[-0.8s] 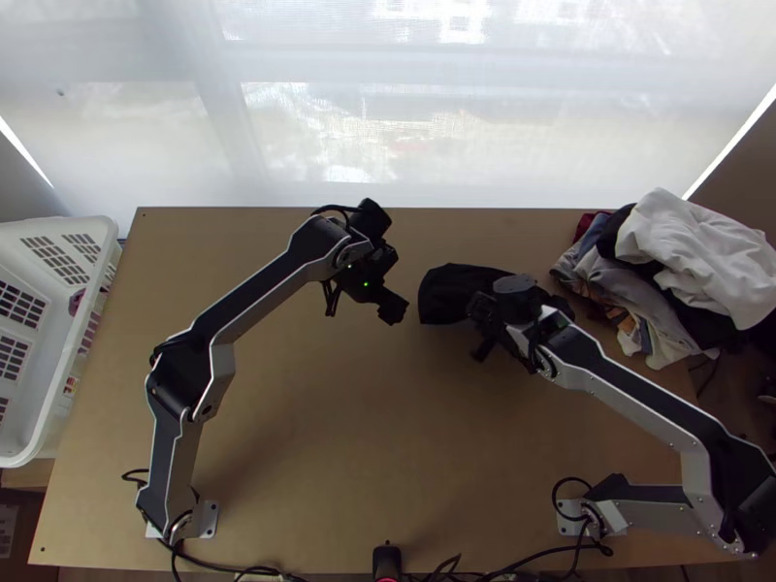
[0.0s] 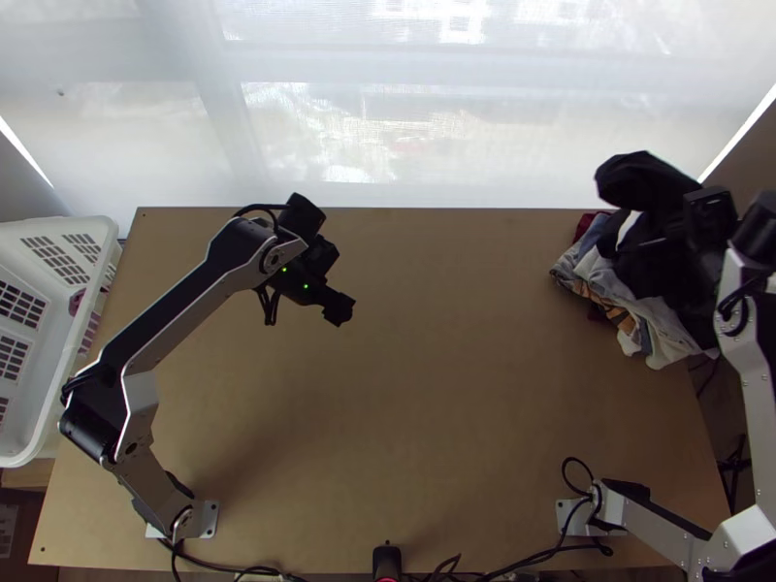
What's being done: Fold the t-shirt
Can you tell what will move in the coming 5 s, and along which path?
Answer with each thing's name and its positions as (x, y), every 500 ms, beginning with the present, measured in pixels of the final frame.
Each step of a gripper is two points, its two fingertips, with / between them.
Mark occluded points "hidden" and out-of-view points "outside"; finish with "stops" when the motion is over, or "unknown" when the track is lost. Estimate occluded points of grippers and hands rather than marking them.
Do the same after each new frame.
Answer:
black t-shirt: (667, 230) (774, 206) (764, 230) (742, 230) (721, 229) (701, 228) (688, 228) (683, 241) (686, 244) (691, 244) (695, 245)
robot's left gripper: (320, 301)/(352, 321) (299, 311)/(332, 330) (285, 318)/(318, 335) (272, 319)/(306, 334) (270, 320)/(304, 334) (270, 321)/(304, 335) (264, 336)/(298, 350) (258, 350)/(292, 364) (258, 349)/(293, 362) (259, 347)/(294, 361) (231, 310)/(271, 325)
robot's right gripper: (665, 198)/(672, 196) outside outside (690, 220)/(696, 219) (656, 260)/(703, 255) (677, 209)/(735, 202) (656, 206)/(706, 202) (608, 262)/(650, 259) (614, 255)/(659, 251) (632, 225)/(683, 218) (635, 206)/(697, 200)

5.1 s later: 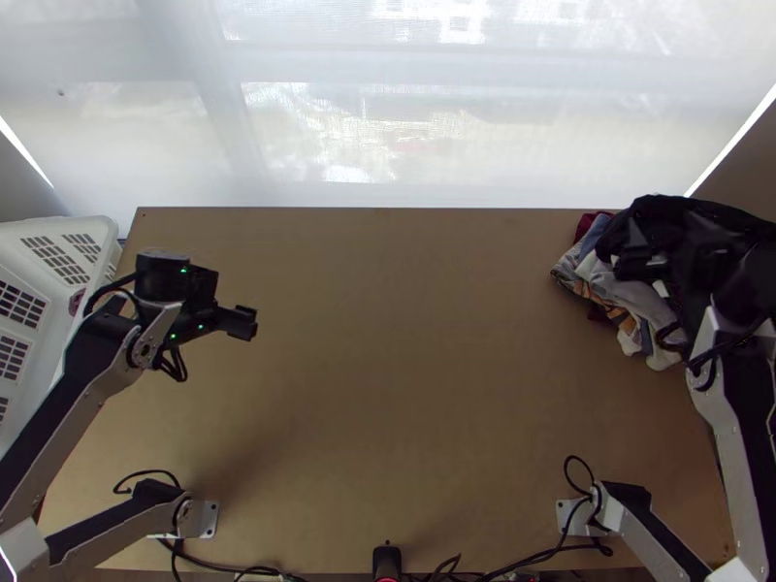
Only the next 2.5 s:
robot's left gripper: (214, 300)/(257, 314) (148, 316)/(199, 329) (136, 353)/(188, 361) (146, 374)/(194, 371) (131, 383)/(177, 372) (115, 389)/(161, 373)
robot's right gripper: (621, 218)/(683, 210) (603, 297)/(664, 298) (588, 334)/(643, 337) (572, 349)/(619, 354) (567, 356)/(613, 362) (567, 356)/(612, 362)

